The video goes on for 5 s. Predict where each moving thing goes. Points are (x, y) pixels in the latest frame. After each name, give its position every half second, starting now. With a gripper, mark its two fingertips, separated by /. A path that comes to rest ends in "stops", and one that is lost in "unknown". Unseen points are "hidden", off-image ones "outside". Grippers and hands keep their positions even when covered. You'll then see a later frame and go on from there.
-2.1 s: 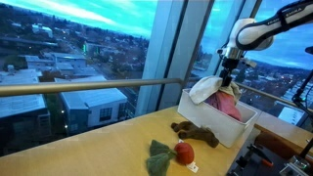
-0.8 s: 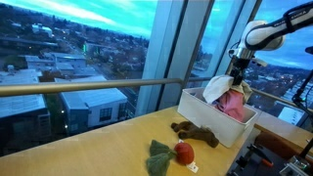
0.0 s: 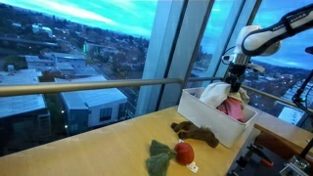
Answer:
white cloth: (223, 94) (223, 103) (223, 104) (223, 104) (223, 104) (223, 104) hidden (223, 104) hidden hidden hidden
pink cloth: (232, 110) (233, 115) stops
gripper: (229, 94)/(229, 94) (228, 89)/(231, 92) (220, 77)/(226, 84) (202, 91)/(209, 101) (191, 115)/(198, 128) (190, 131)/(197, 145) (187, 131)/(196, 146) (188, 120)/(197, 133) (189, 118)/(197, 130) (191, 122)/(198, 134) (192, 126)/(199, 139)

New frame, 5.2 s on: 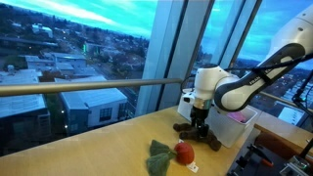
brown plush animal: (198, 136) (199, 135) (201, 134) (205, 132) (206, 110) (219, 82) (224, 83) (229, 86) (233, 88) (232, 91) (230, 94)
gripper: (193, 127)/(199, 139) (195, 129)/(201, 139) (198, 131)/(200, 136) (204, 131)/(205, 133) (205, 111)/(206, 113) (217, 83)/(218, 84) (227, 84)/(227, 86) (233, 89)/(233, 90) (235, 86)/(236, 88) (232, 75)/(234, 81) (213, 85)/(217, 94)

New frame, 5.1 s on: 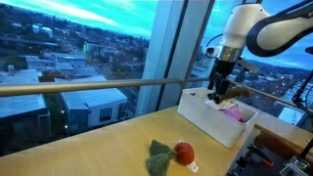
red plush radish with green leaves: (171, 156) (171, 156) (171, 156) (171, 156) (171, 157) (171, 158) (171, 158) (176, 146) (189, 115) (203, 85) (217, 68)
gripper: (210, 89)/(215, 99) (192, 128)/(200, 145) (188, 144)/(197, 163) (187, 137)/(195, 154) (183, 133)/(189, 148) (183, 145)/(189, 160) (184, 150)/(188, 160) (187, 150)/(188, 153) (197, 122)/(198, 124) (214, 81)/(214, 83) (227, 67)/(227, 68)

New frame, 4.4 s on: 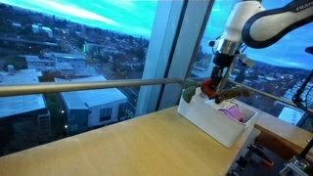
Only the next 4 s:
brown plush animal: (230, 94) (230, 94) (230, 94) (230, 94) (226, 93) (222, 92) stops
red plush radish with green leaves: (200, 89) (216, 67) (219, 70) (218, 73) hidden hidden hidden hidden hidden
gripper: (210, 89)/(210, 90) (226, 67)/(226, 68) (228, 70)/(228, 71) (227, 73)/(227, 74) (223, 72)/(223, 75) (223, 69)/(223, 75) (223, 73)/(224, 80) stops

